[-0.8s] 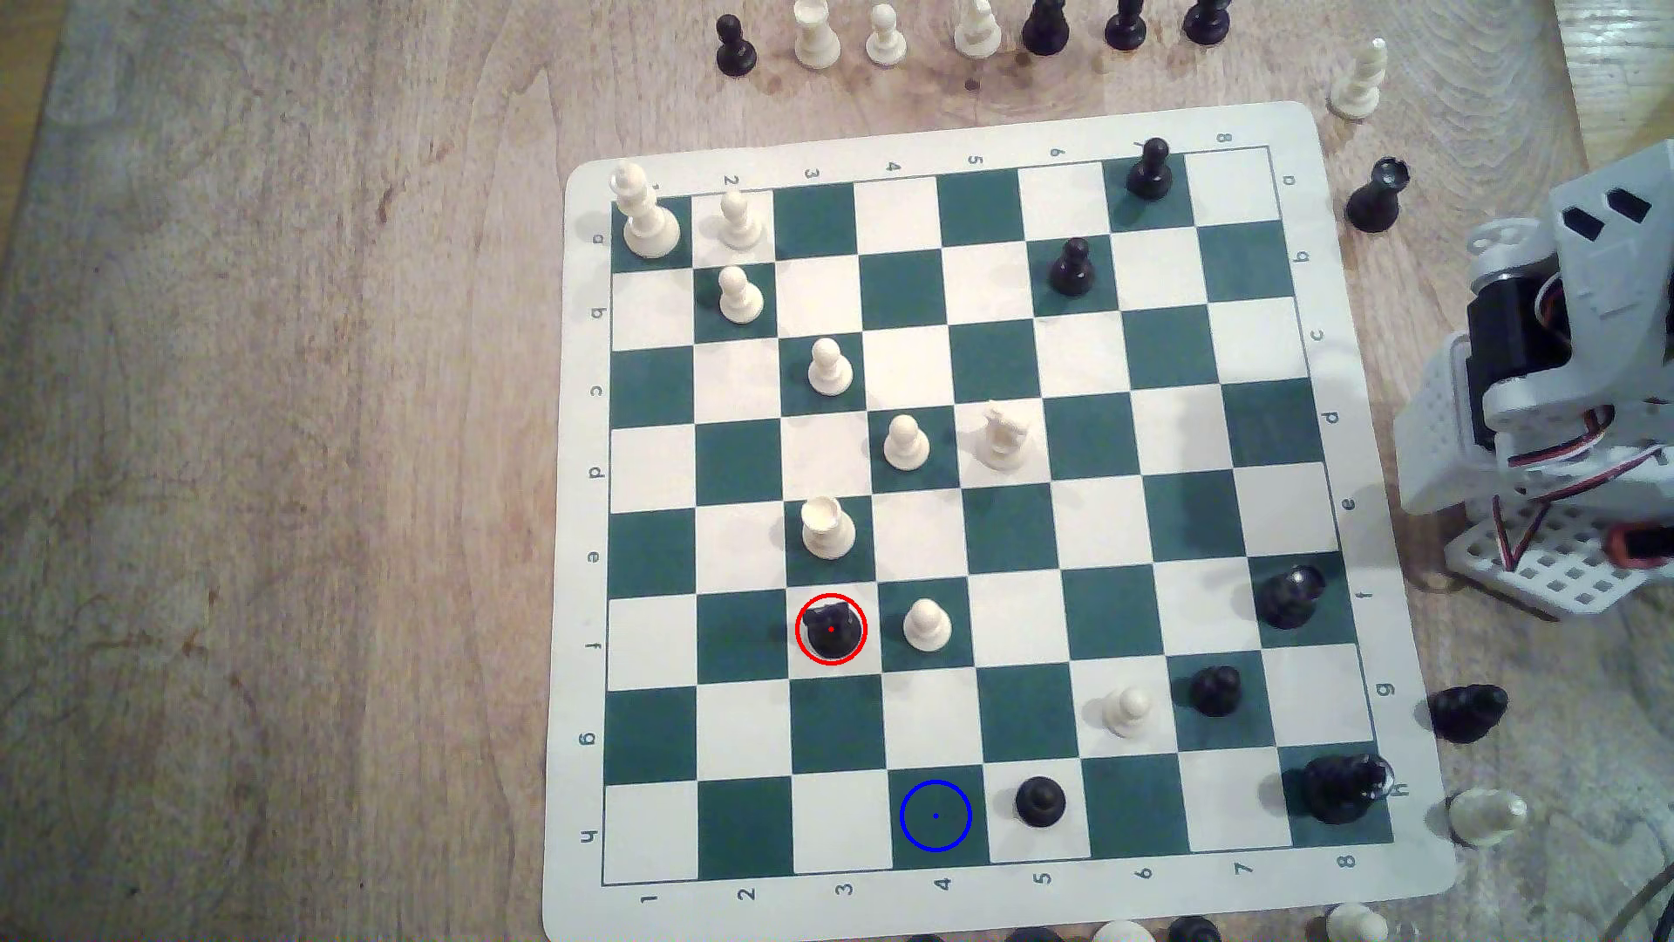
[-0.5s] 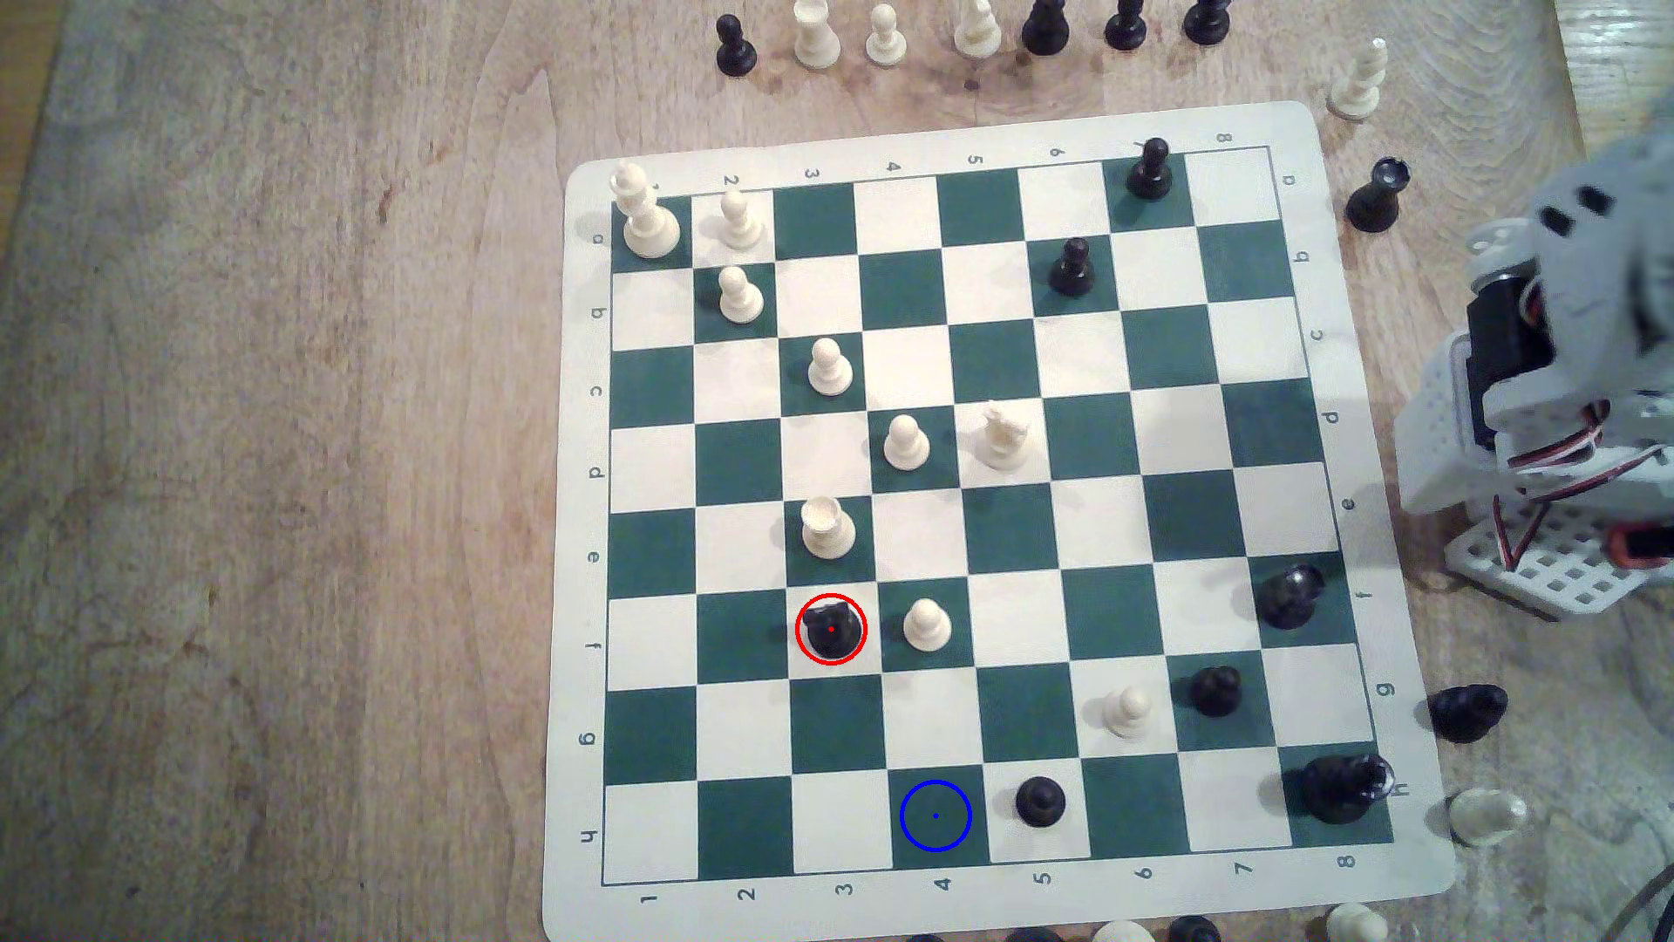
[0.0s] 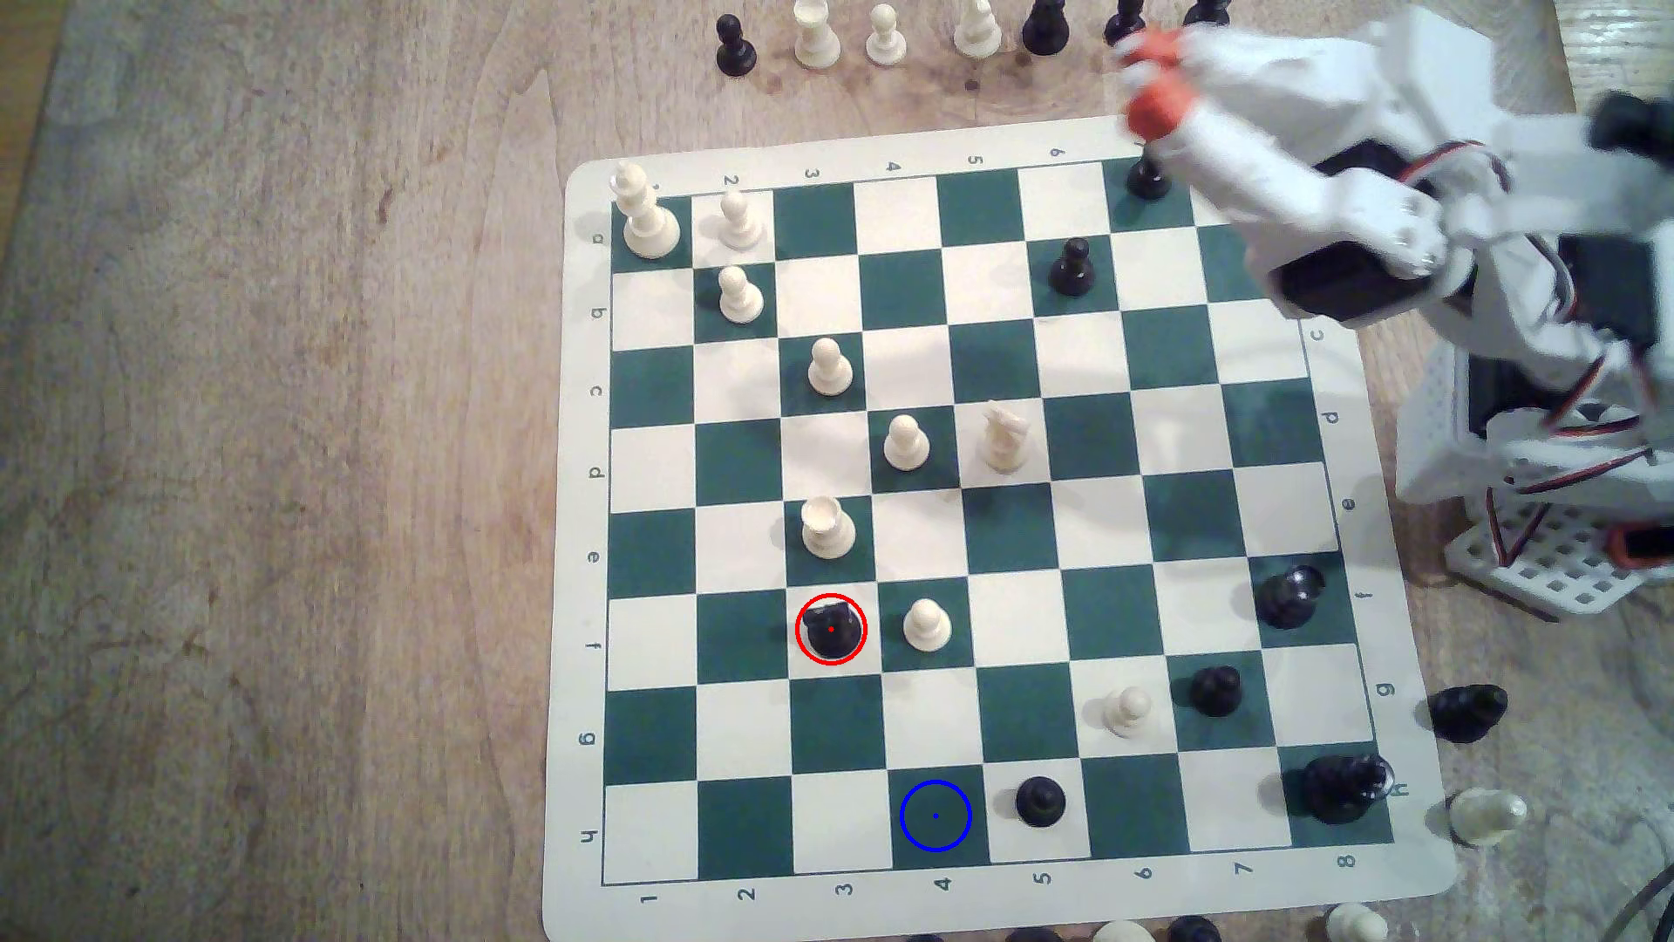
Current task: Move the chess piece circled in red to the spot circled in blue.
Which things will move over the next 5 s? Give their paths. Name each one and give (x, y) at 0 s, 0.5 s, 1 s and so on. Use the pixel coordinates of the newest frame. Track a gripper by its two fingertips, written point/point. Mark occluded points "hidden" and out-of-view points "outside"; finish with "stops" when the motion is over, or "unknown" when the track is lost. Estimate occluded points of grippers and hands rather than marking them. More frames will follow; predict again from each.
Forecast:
gripper: (1082, 72)/(1082, 73) (1000, 290)/(1000, 291) (933, 435)/(944, 485) (901, 528)/(914, 565) (864, 571)/(876, 607) (848, 593)/(859, 629) (832, 604)/(843, 639) (831, 614)/(838, 637) (834, 628)/(839, 643) (838, 621)/(840, 628) (843, 641)/(846, 649)

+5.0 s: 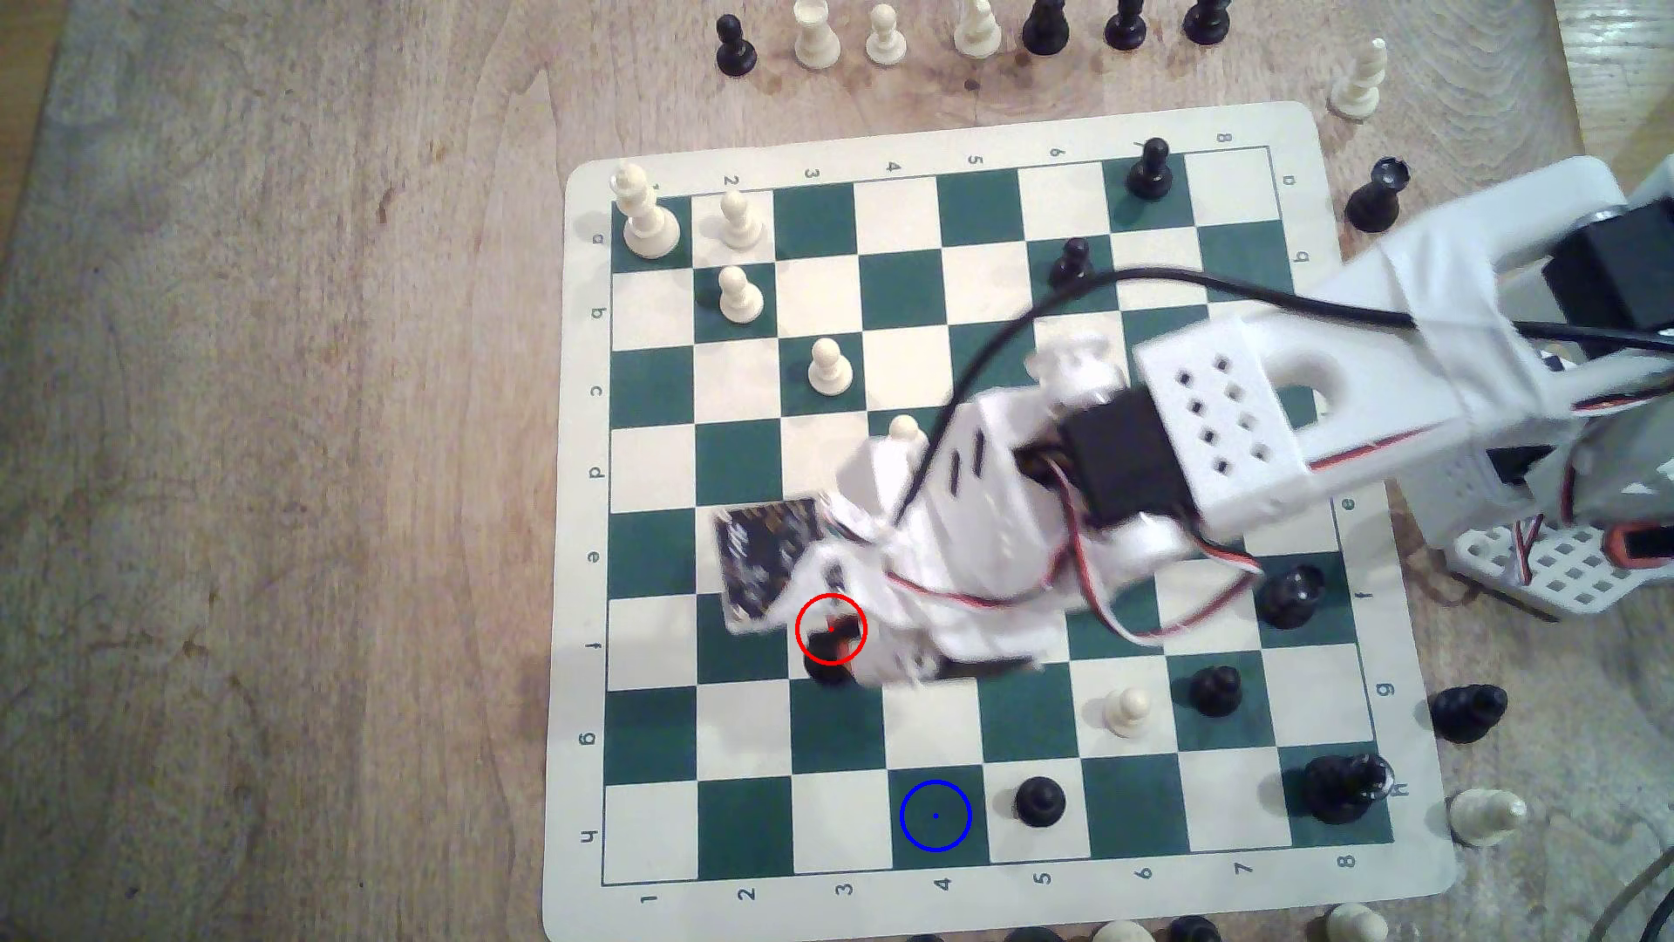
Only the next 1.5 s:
black chess knight: (834, 652) (926, 773) (952, 822) (938, 819)
gripper: (843, 641)/(846, 649) (928, 806)/(932, 813) (950, 818)/(955, 825) (943, 798)/(947, 805)

